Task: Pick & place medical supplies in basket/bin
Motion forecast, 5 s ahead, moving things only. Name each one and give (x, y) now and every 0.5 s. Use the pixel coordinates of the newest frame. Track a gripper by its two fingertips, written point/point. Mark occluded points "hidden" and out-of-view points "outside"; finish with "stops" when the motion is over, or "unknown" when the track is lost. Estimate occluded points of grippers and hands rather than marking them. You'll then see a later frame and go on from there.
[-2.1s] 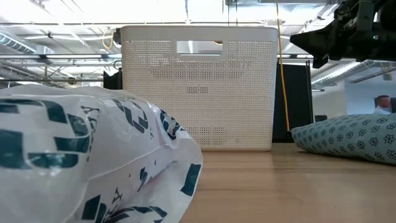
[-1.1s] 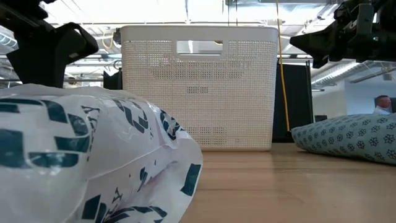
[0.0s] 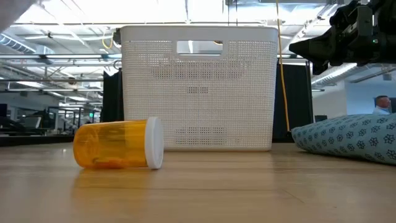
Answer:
white plastic bag with teal print: (6, 5) (47, 2) (78, 0) hidden hidden hidden hidden hidden hidden hidden hidden
robot's left gripper: outside outside outside (181, 11)/(181, 11) (195, 92)/(195, 92) (196, 82)/(199, 80) (177, 19)/(176, 13) outside (103, 46)/(103, 46) (99, 49)/(99, 49) outside
robot's right gripper: (294, 64)/(294, 64) (294, 63)/(294, 63) (294, 62)/(294, 62) (294, 53)/(294, 53) (294, 62)/(294, 62) (294, 61)/(294, 61) (294, 59)/(294, 59) (294, 56)/(294, 56) (294, 56)/(294, 56) (293, 59)/(293, 59) (293, 60)/(293, 60)

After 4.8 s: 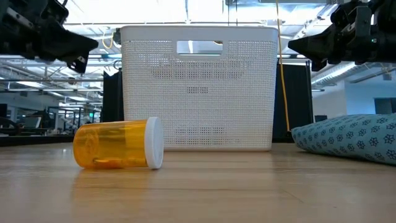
orange pill bottle with white cap: (119, 144) (119, 144) (119, 144) (119, 137) (120, 127) (119, 60) hidden (101, 12) (138, 10) hidden hidden
robot's left gripper: (97, 43)/(96, 43) outside (116, 38)/(103, 25) (131, 124)/(83, 128) (136, 153)/(101, 165) (130, 73)/(105, 68) outside (103, 12)/(101, 4) (124, 9)/(127, 4) (192, 75)/(195, 73) (194, 128)/(196, 129)
robot's right gripper: (293, 60)/(293, 60) (293, 61)/(293, 61) (292, 65)/(292, 65) (292, 67)/(292, 67) (292, 68)/(292, 68) (292, 68)/(292, 68) (292, 68)/(292, 68) (292, 66)/(292, 66) stops

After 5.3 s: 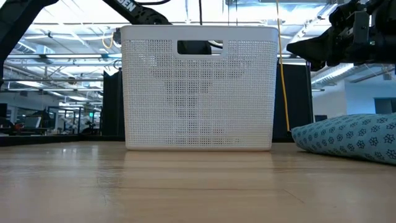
robot's left gripper: (194, 131)/(196, 131) (193, 106)/(196, 108) (144, 18)/(142, 15) outside outside (96, 45)/(96, 45) (96, 50)/(95, 49) (96, 49)/(94, 48) (100, 48)/(99, 48) stops
robot's right gripper: (292, 63)/(292, 63) (292, 64)/(292, 64) (292, 63)/(292, 63) (292, 59)/(292, 59) (294, 54)/(294, 54) (293, 51)/(293, 51) outside outside outside outside outside

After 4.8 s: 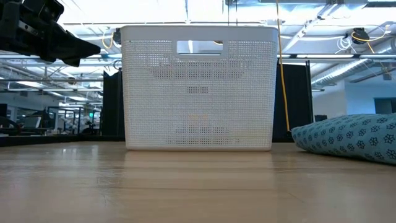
white plastic bottle: hidden hidden hidden (354, 161) hidden hidden (316, 9) hidden (200, 17) hidden hidden
robot's right gripper: outside outside outside outside outside outside (314, 3)/(301, 14) outside (201, 25)/(202, 29) (197, 97)/(197, 99) (189, 125)/(186, 126)

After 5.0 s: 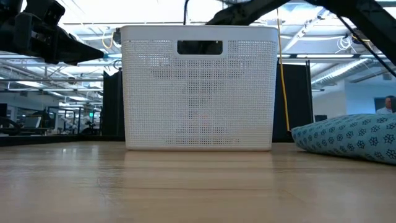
robot's left gripper: (104, 55)/(102, 54) (104, 56)/(102, 55) (104, 56)/(102, 55) (104, 62)/(103, 62) (103, 55)/(103, 55) (98, 33)/(98, 33) (100, 44)/(100, 44) (96, 53)/(96, 53) (93, 43)/(93, 43) (88, 45)/(88, 45) (88, 45)/(88, 45)
robot's right gripper: (189, 125)/(186, 126) (192, 142)/(189, 143) (198, 131)/(195, 131) (208, 45)/(206, 47) outside (290, 13)/(290, 13) (300, 35)/(300, 35) (298, 51)/(298, 51) (299, 47)/(299, 47) (302, 48)/(302, 48) (307, 43)/(307, 43)

